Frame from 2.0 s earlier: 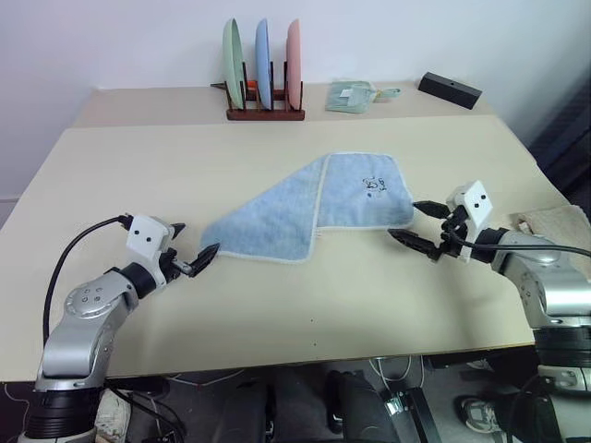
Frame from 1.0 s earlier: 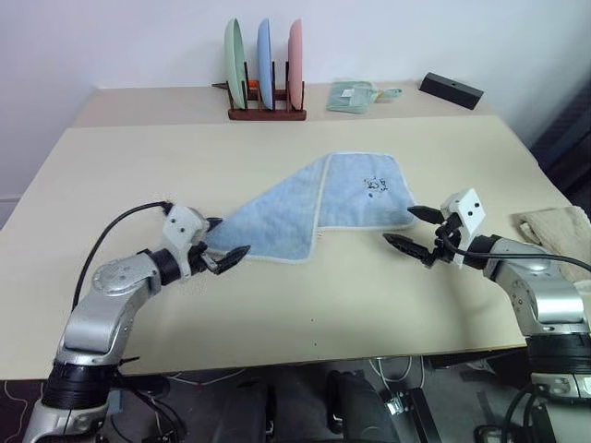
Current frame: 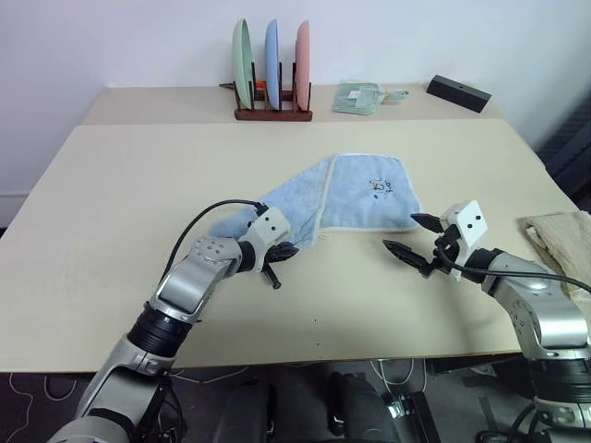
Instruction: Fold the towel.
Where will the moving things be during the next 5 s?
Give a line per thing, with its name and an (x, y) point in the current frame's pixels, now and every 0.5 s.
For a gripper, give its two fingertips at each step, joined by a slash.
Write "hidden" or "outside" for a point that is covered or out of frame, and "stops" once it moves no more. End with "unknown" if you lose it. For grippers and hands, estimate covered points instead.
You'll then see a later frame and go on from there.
light blue towel: (322, 206) (308, 225) (295, 244) (292, 235) (290, 225) (289, 222) (289, 222) (289, 221) (290, 220) (292, 219) (299, 210)
left gripper: (295, 246)/(299, 250) (253, 273)/(258, 278) (212, 300)/(217, 305) (204, 269)/(209, 273) (201, 243)/(206, 246) (204, 239)/(210, 242) (208, 240)/(215, 243) (212, 242)/(219, 246) (215, 242)/(223, 246) (214, 241)/(221, 245) (204, 229)/(211, 232)
right gripper: (410, 215)/(382, 241) (415, 206)/(392, 236) (421, 197)/(402, 232) (418, 178)/(398, 214) (403, 158)/(380, 195) (395, 175)/(383, 212) (373, 177)/(366, 215) (368, 175)/(360, 213) (385, 166)/(374, 199) (376, 183)/(376, 189) (414, 171)/(415, 177)

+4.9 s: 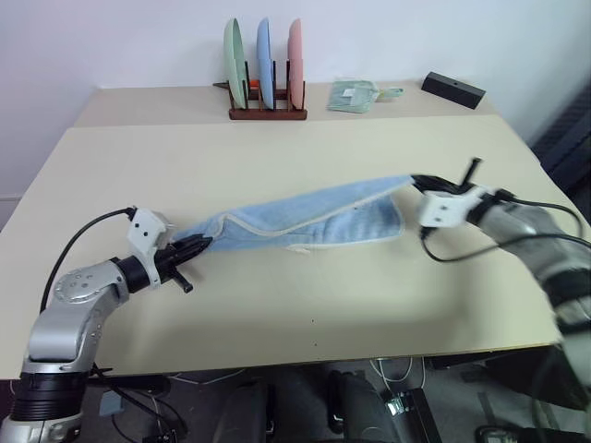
light blue towel: (298, 217) (303, 184) (307, 152) (303, 212) (298, 240) (291, 244) (289, 245) (288, 246) (288, 246) (290, 243) (333, 234)
left gripper: (206, 235)/(213, 238) (196, 204)/(203, 207) (186, 173)/(193, 176) (186, 222)/(193, 225) (184, 248)/(191, 252) (171, 247)/(183, 251) (155, 234)/(180, 242) (138, 214)/(176, 225) (237, 222)/(260, 257) (271, 235)/(290, 273) (269, 237)/(289, 274)
right gripper: (411, 175)/(412, 182) (426, 153)/(427, 158) (442, 130)/(442, 134) (424, 188)/(424, 192) (421, 194)/(421, 198) (415, 180)/(411, 191) (432, 170)/(416, 194) (442, 193)/(416, 221) (398, 224)/(393, 231) (398, 219)/(399, 224) (440, 193)/(441, 198)

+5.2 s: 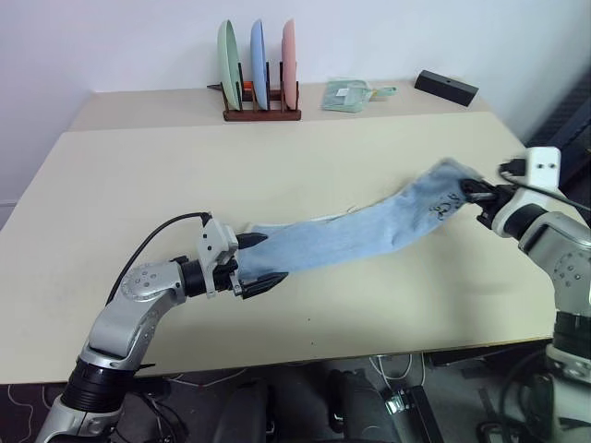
light blue towel: (355, 229) (330, 239) (330, 239) (330, 239) (330, 239) (320, 238) (295, 237) (270, 235) (284, 230) (303, 236) (304, 237)
left gripper: (268, 236)/(288, 273) (268, 234)/(288, 270) (267, 243)/(291, 277) (262, 257)/(288, 283) (248, 275)/(277, 284) (231, 271)/(256, 266) (206, 248)/(221, 245) (181, 224)/(187, 224) (261, 210)/(268, 212) (341, 246)/(345, 249) (329, 197)/(357, 209)
right gripper: (460, 181)/(461, 186) (369, 235)/(368, 240) (374, 225)/(373, 230) (382, 205)/(377, 215) (377, 184)/(362, 204) (369, 182)/(352, 207) (366, 199)/(352, 225) (364, 216)/(351, 243) (361, 220)/(348, 246) (366, 225)/(352, 250) (372, 217)/(357, 242)

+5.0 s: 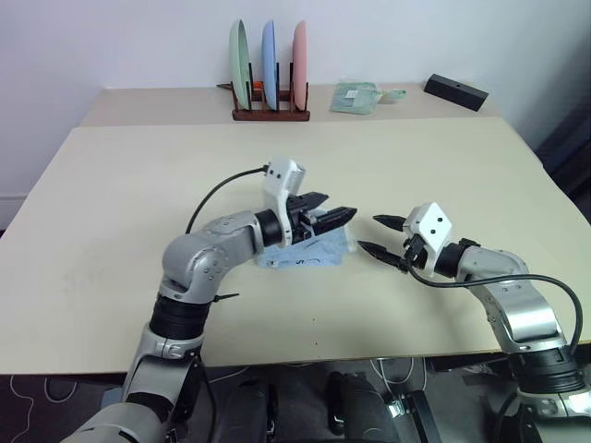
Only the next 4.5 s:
light blue towel: (304, 237) (303, 238) (302, 239) (300, 238) (297, 238) (337, 210) (447, 202) (502, 209) stops
left gripper: (329, 197)/(357, 209) (289, 215)/(296, 219) (275, 234)/(280, 236) (257, 219)/(269, 229) (249, 245)/(265, 272) (251, 241)/(267, 268) (267, 238)/(283, 264) (263, 232)/(280, 256) (240, 224)/(259, 245) (223, 219)/(245, 237)
right gripper: (372, 217)/(357, 242) (350, 223)/(348, 227) (326, 235)/(321, 242) (349, 220)/(329, 241) (312, 240)/(311, 243) (361, 208)/(361, 212) (471, 209)/(470, 214) (508, 208)/(493, 217) (484, 182)/(448, 197) (458, 172)/(416, 193)

